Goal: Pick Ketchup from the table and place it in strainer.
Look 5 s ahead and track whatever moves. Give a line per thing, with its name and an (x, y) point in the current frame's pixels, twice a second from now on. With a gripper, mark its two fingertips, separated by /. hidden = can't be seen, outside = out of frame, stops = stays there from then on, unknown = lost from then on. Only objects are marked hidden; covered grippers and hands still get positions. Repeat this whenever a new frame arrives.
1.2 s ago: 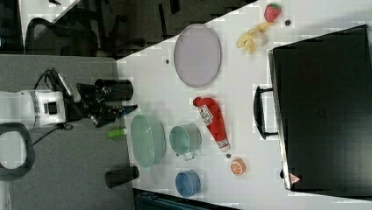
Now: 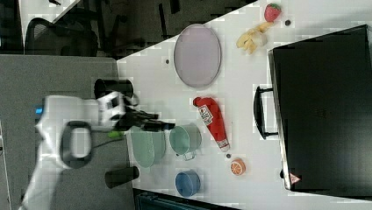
red ketchup bottle: (213, 122) (213, 122) (213, 122) (212, 121) (199, 117) (169, 117) (132, 119) (126, 139) (140, 141) (147, 142) (148, 141)
robot gripper: (175, 125)/(159, 117) (193, 124)/(177, 117) (210, 123)/(195, 118) (225, 121)/(210, 119) (213, 119)/(199, 116) (183, 118)/(170, 116) (147, 120)/(134, 119) (137, 140)/(126, 139) (138, 146)/(126, 144) (141, 149)/(128, 145) (145, 147)/(132, 140)

